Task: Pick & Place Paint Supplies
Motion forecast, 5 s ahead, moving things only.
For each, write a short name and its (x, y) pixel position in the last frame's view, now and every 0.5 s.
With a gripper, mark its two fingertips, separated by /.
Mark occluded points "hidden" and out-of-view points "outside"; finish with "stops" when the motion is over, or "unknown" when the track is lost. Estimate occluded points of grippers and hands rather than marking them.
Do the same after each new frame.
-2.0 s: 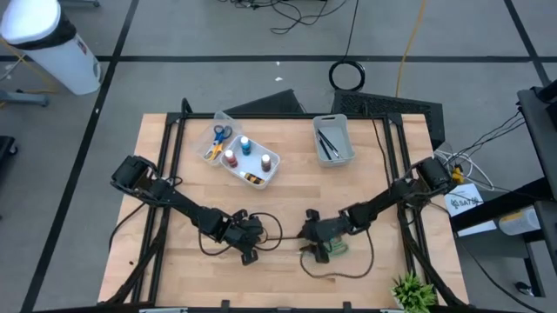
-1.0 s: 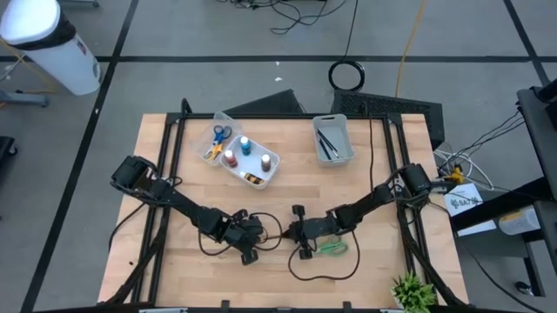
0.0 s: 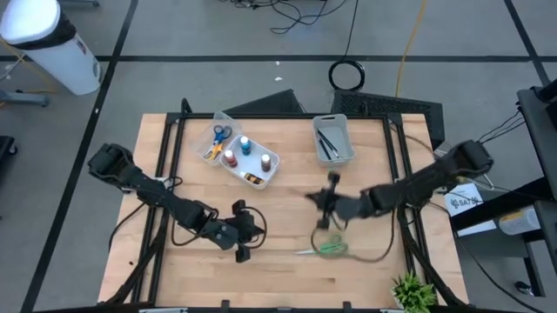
black pen: (303, 194) (314, 176) (325, 157) (334, 143) stops
green-handled scissors: (326, 249) (326, 249) (326, 249) (326, 249) (326, 249) (326, 249) (326, 249) (317, 255) (313, 257) stops
robot's left gripper: (265, 232)/(265, 232) (265, 231)/(265, 233) (270, 229)/(271, 231) (295, 242)/(295, 244) (300, 255)/(300, 257) (296, 251)/(296, 253) (296, 250)/(296, 252) (296, 250)/(296, 251) (297, 247)/(297, 249) (297, 246)/(297, 248) (297, 241)/(298, 243)
robot's right gripper: (304, 199)/(304, 199) (333, 143)/(333, 143) (323, 149)/(330, 141) (321, 208)/(319, 196) (328, 222)/(326, 213) (342, 231)/(343, 225) (343, 239)/(346, 233) (332, 258)/(333, 251) (322, 250)/(323, 243) (328, 267)/(323, 256) (323, 271)/(319, 259)

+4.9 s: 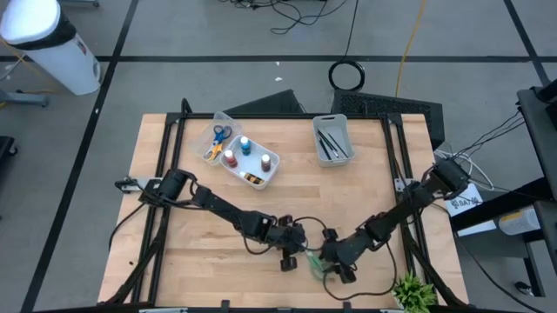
green-handled scissors: (313, 260) (308, 254) (305, 253) (302, 250) (287, 245) (280, 247) (282, 249) (286, 246) (285, 239) (278, 232) (273, 229)
robot's left gripper: (297, 244)/(297, 246) (300, 230)/(300, 232) (288, 230)/(289, 232) (296, 255)/(296, 257) (289, 249)/(289, 252) (254, 241)/(255, 243) (265, 250)/(266, 252) (279, 254)/(279, 256) (293, 245)/(293, 247) (281, 255)/(281, 257) (267, 242)/(268, 253)
robot's right gripper: (325, 272)/(321, 261) (309, 254)/(306, 241) (300, 233)/(299, 223) (316, 238)/(314, 234) (317, 231)/(317, 231) (312, 234)/(312, 234) (310, 231)/(310, 231) (303, 224)/(303, 224) (292, 232)/(292, 232) (297, 212)/(297, 212) (296, 213)/(296, 213)

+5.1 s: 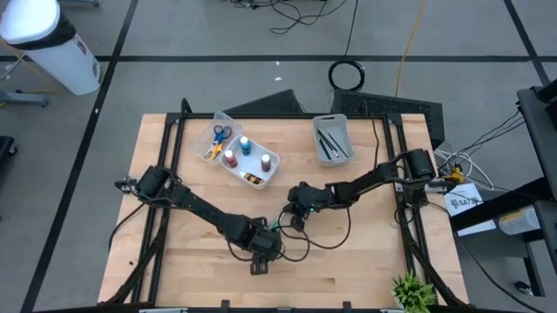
green-handled scissors: (272, 229) (270, 226) (268, 224) (268, 224) (271, 225) (269, 220) (247, 188) (222, 149) (215, 145) (212, 141) (213, 139)
robot's left gripper: (266, 242)/(266, 254) (262, 224)/(262, 234) (255, 231)/(254, 242) (254, 226)/(254, 236) (252, 227)/(252, 230) (251, 225)/(252, 228) (234, 196)/(235, 199) (207, 152)/(209, 153) (201, 155)/(203, 156) (203, 154)/(205, 155) (200, 139)/(209, 142)
robot's right gripper: (296, 213)/(296, 213) (297, 214)/(297, 214) (297, 214)/(297, 214) (296, 214)/(296, 214) (295, 215)/(295, 215) (287, 221)/(287, 221) (301, 241)/(301, 241) (301, 235)/(301, 235) stops

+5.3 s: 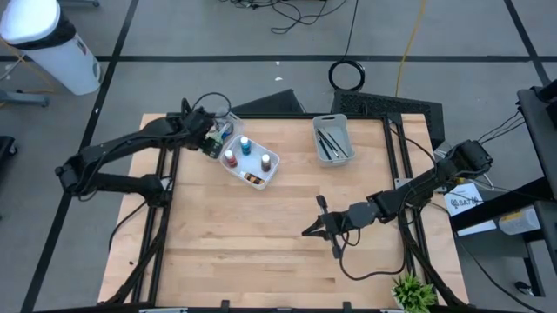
robot's left gripper: (203, 138)/(213, 143) (205, 157)/(210, 168) (214, 174)/(217, 186) (210, 173)/(211, 185) (214, 178)/(215, 190) stops
robot's right gripper: (301, 235)/(301, 235) (322, 230)/(322, 230) (342, 214)/(342, 214) (343, 194)/(343, 194) (350, 191)/(350, 191) stops

